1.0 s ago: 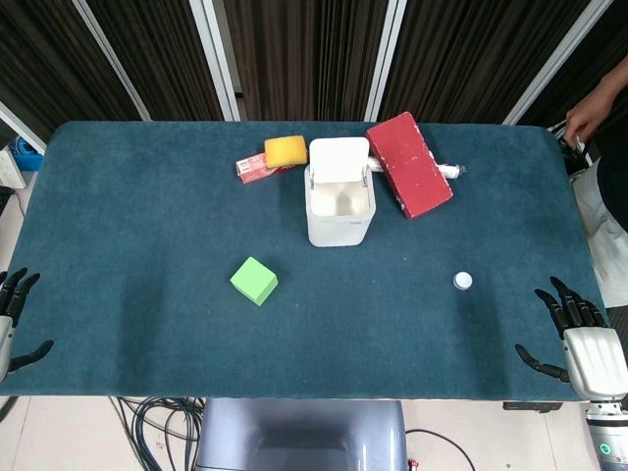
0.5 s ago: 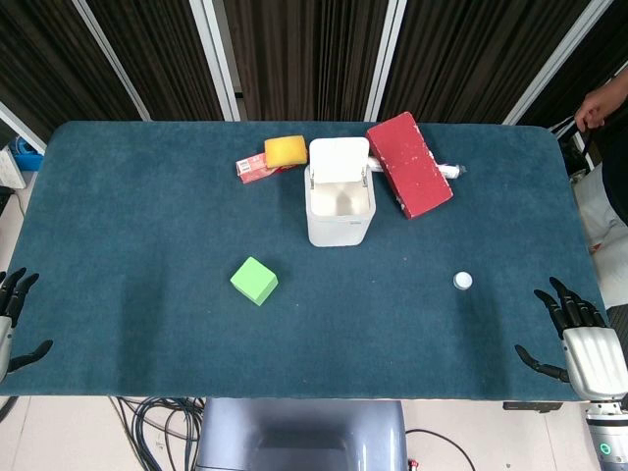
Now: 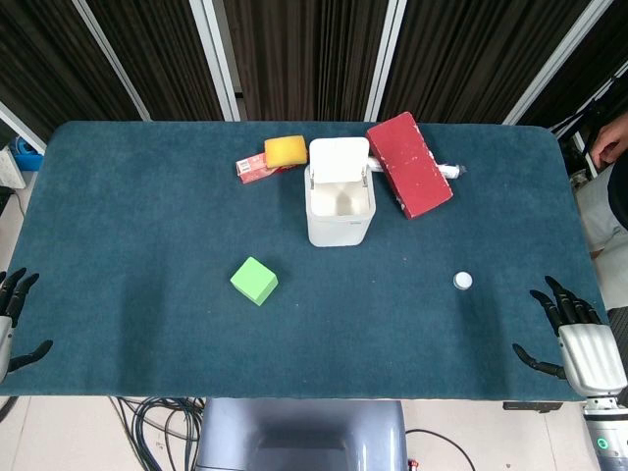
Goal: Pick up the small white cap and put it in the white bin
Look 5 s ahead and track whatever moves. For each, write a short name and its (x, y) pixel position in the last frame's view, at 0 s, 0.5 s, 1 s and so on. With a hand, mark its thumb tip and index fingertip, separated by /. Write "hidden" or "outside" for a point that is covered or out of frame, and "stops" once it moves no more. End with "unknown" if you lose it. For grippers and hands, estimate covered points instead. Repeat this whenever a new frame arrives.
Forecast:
small white cap: (462, 281) (462, 281) (462, 281) (462, 281) (462, 281) (462, 281) (463, 277) (438, 244) (376, 190) hidden hidden
right robot hand: (513, 344)/(531, 290) (485, 317)/(489, 268) (461, 292)/(467, 256) (457, 293)/(465, 265) (455, 289)/(464, 268) (456, 288)/(466, 272) (457, 285)/(468, 269) (432, 254)/(444, 235) (368, 202)/(379, 180) (343, 204)/(348, 166) (351, 203)/(356, 156)

